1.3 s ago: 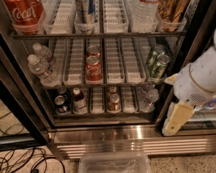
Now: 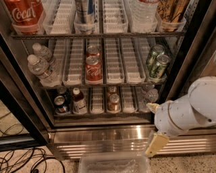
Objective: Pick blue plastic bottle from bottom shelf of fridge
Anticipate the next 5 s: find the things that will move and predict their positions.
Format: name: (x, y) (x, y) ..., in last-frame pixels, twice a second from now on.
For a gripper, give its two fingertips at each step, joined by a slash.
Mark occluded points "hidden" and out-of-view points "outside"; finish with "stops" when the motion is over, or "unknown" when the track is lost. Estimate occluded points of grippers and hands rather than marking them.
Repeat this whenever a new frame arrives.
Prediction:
robot gripper: (147, 105)/(145, 156) (141, 112)/(138, 161) (136, 118)/(132, 164) (132, 122)/(126, 165) (129, 123)/(122, 165) (126, 123)/(118, 165) (122, 123)/(109, 163) (113, 119)/(98, 158) (107, 117)/(92, 155) (104, 115)/(88, 154) (99, 115)/(81, 152)

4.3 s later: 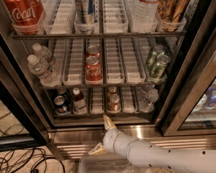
robot gripper: (104, 116)/(89, 154) (101, 115)/(84, 153) (94, 115)/(74, 150) (89, 113)/(62, 144) (90, 113)/(59, 140) (92, 114)/(58, 136) (96, 115)/(60, 131) (102, 115)/(66, 129) (103, 114)/(67, 128) (102, 114)/(68, 125) (99, 114)/(71, 120)

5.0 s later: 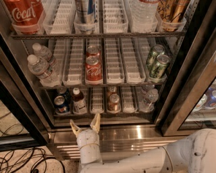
robot gripper: (99, 114)/(71, 120) (97, 113)/(71, 119) (96, 111)/(70, 118) (94, 109)/(69, 116) (92, 106)/(69, 115) (91, 103)/(69, 112) (90, 101)/(69, 109) (89, 100)/(69, 107) (88, 99)/(69, 106) (87, 99)/(69, 104) (86, 99)/(71, 104)

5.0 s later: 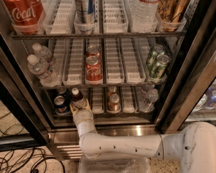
tea bottle with white cap and blue label: (79, 100) (79, 100) (79, 100) (76, 99) (75, 98) (74, 98) (74, 99) (76, 102) (77, 104) (74, 104) (71, 104)
robot gripper: (86, 99)/(71, 104) (86, 99)/(71, 104) (86, 99)/(71, 104) (84, 98)/(69, 103) (83, 96)/(68, 102) (82, 95)/(67, 101) (83, 96)/(67, 102) (84, 98)/(69, 104) (85, 99)/(69, 105) (82, 98)/(66, 106) (78, 98)/(62, 107)

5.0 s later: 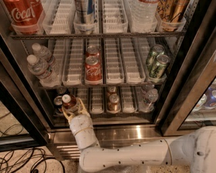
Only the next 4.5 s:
tea bottle with white cap and blue label: (71, 104) (71, 105) (72, 106) (75, 110) (77, 112) (80, 110) (82, 107) (85, 108) (89, 110) (91, 111)
robot gripper: (78, 98)/(62, 107) (78, 99)/(61, 108) (79, 102)/(61, 109) (82, 106)/(65, 115) (84, 109)/(67, 118) (87, 105)/(69, 114) (89, 101)/(72, 112) (91, 102)/(76, 114) (93, 103)/(80, 117) (94, 104)/(82, 119)

